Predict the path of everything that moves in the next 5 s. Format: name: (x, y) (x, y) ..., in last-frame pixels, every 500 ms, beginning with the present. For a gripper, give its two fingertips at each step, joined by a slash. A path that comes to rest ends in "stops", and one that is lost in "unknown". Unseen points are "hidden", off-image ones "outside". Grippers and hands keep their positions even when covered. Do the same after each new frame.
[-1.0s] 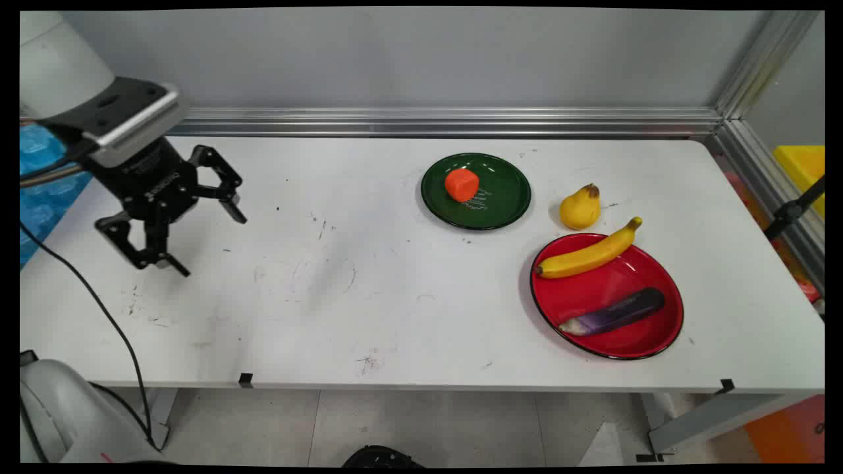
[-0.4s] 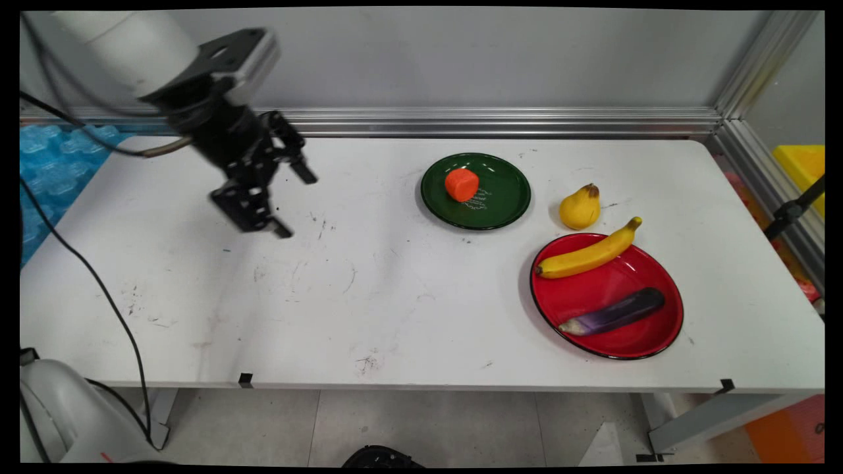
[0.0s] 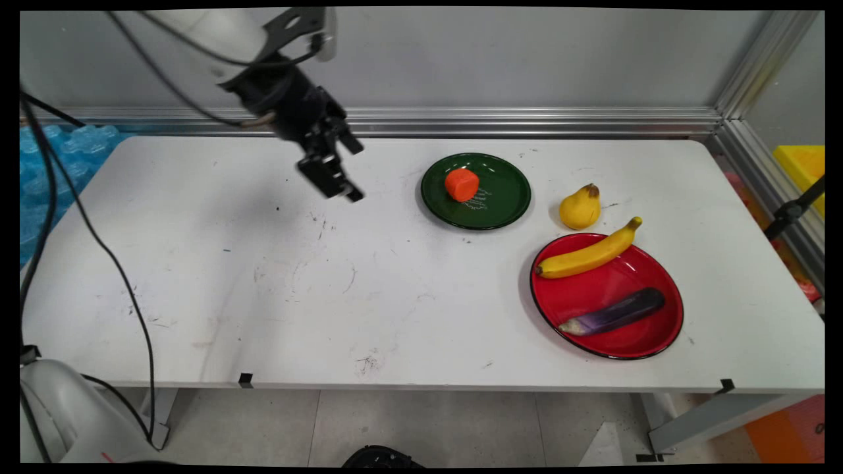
orange fruit: (461, 184) (461, 184) (461, 184) (461, 184) (462, 185) (466, 185) (470, 176) (471, 175) (470, 195) (478, 229) (477, 258)
robot gripper: (360, 199)/(360, 151) (428, 168)/(408, 132) (465, 167)/(444, 137) (476, 176)/(457, 152) (477, 187)/(459, 165) (475, 191)/(463, 174) (478, 183)/(468, 166) (475, 184)/(470, 164) (472, 205)/(473, 182) (479, 241)/(479, 216) (477, 270)/(478, 246)

